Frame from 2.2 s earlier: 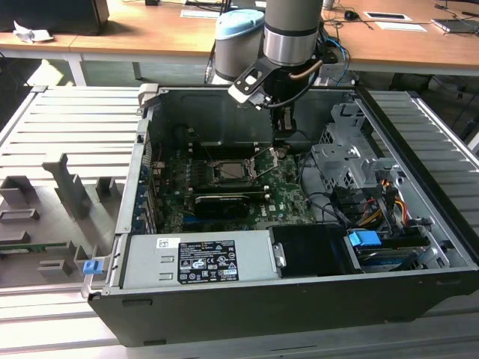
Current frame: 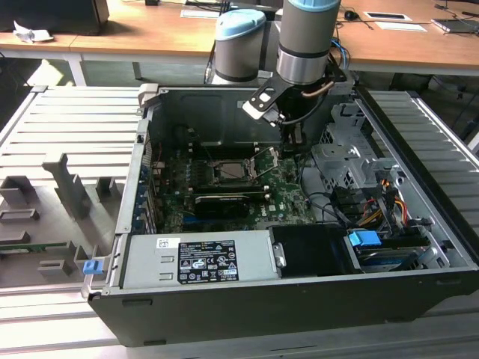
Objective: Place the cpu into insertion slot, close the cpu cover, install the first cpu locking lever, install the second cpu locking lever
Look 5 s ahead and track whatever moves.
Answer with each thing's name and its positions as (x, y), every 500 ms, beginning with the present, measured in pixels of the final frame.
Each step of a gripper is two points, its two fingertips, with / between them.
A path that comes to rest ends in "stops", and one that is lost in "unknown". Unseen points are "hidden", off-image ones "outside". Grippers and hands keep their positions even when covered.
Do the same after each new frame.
gripper: (286, 159)/(286, 159) (284, 160)/(284, 159) (282, 160)/(282, 159) (281, 160)/(281, 159) (280, 160)/(280, 159) (279, 160)/(279, 159) (275, 160)/(275, 160) (273, 160)/(273, 160) (269, 160)/(269, 160) stops

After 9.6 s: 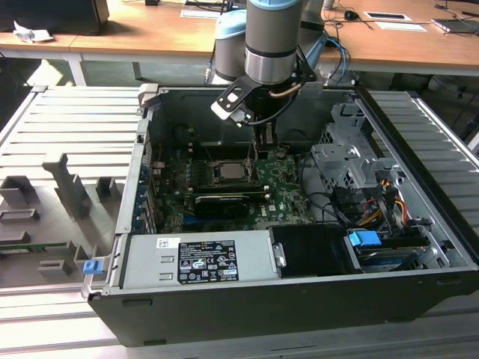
metal cpu cover: (251, 159) (249, 160) (246, 160) (244, 160) (242, 161) (234, 170) stops
gripper: (261, 160)/(261, 160) (261, 160)/(261, 160) (260, 160)/(260, 160) (259, 160)/(259, 160) (258, 160)/(258, 160) (256, 160)/(256, 160) (254, 161)/(254, 160) (253, 161)/(253, 160) (252, 161)/(252, 160) (251, 161)/(251, 161) (248, 161)/(248, 161)

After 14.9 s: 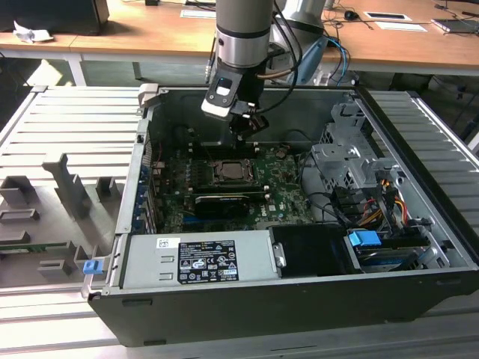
gripper: (238, 149)/(238, 149) (237, 150)/(237, 150) (237, 150)/(236, 150) (236, 150)/(236, 150) (236, 151)/(235, 150) (235, 151)/(235, 151) (235, 151)/(234, 151) (234, 151)/(234, 151) (234, 151)/(233, 151) (232, 152)/(232, 152) (222, 151)/(222, 151)

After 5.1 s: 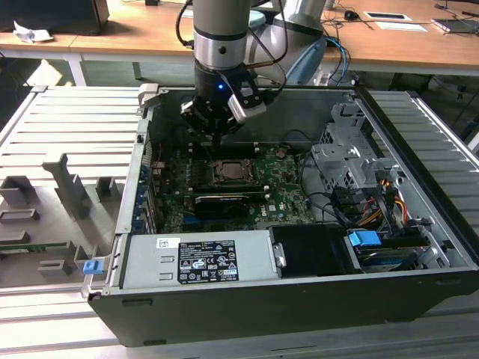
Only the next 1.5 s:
gripper: (220, 151)/(220, 151) (204, 151)/(204, 151) (197, 150)/(197, 150) (194, 148)/(193, 148)

